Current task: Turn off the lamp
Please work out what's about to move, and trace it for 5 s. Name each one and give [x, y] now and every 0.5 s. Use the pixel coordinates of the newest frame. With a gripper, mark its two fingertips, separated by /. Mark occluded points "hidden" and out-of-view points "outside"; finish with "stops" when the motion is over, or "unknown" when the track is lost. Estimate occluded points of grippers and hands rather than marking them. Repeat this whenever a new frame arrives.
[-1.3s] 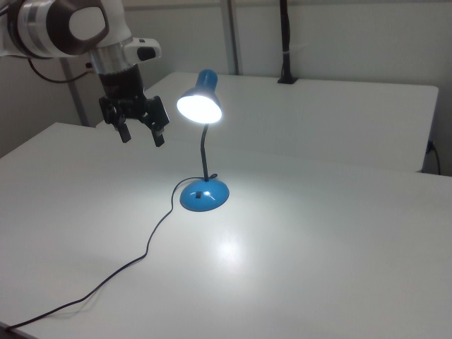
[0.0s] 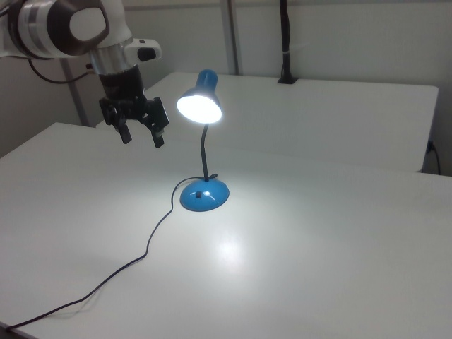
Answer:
gripper: [159, 145]/[130, 142] [152, 150]/[138, 149] [146, 153]/[146, 153] [163, 167]/[163, 167] [178, 183]/[178, 183] [190, 195]/[190, 195] [195, 195]/[194, 195] [196, 196]/[195, 196] [197, 196]/[197, 196] [197, 198]/[197, 198] [193, 211]/[192, 211]

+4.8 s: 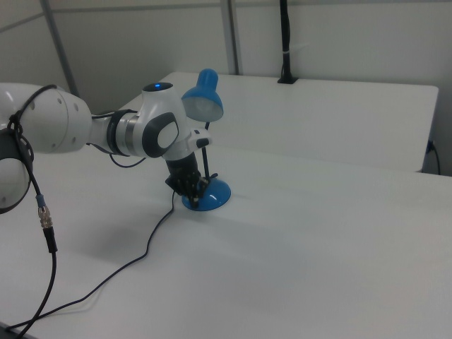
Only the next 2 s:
gripper: [196, 207]/[195, 207] [188, 204]/[188, 204] [169, 172]/[169, 172] [148, 151]/[148, 151] [150, 150]/[141, 150]

